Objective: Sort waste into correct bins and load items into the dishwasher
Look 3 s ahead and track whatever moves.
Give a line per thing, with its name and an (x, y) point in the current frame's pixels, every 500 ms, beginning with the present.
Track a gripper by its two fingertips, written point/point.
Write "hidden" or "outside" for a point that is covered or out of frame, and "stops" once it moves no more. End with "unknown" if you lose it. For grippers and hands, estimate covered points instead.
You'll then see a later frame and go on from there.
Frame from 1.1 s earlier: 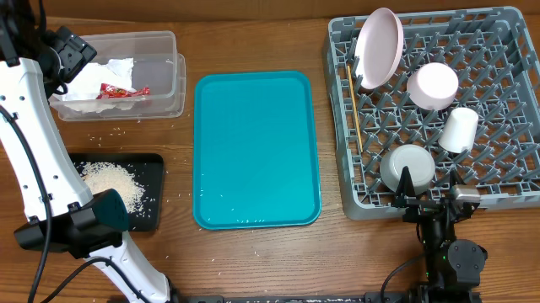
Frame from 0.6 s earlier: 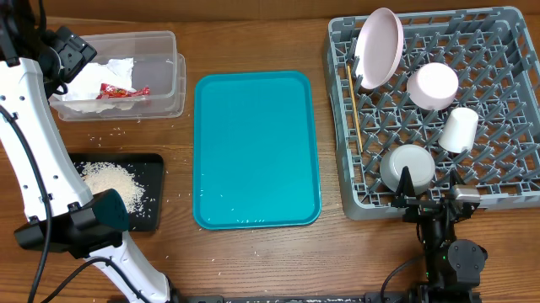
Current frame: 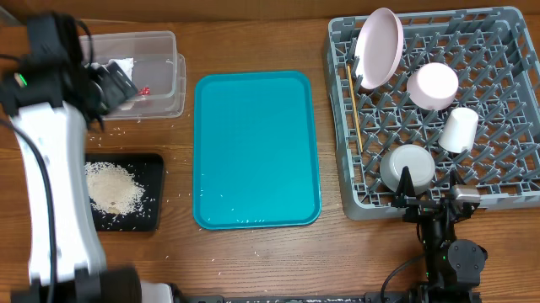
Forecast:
robot's left gripper: (87, 124)/(128, 95) (127, 167)/(171, 152) (143, 176)/(186, 172) (148, 181)/(190, 177) stops

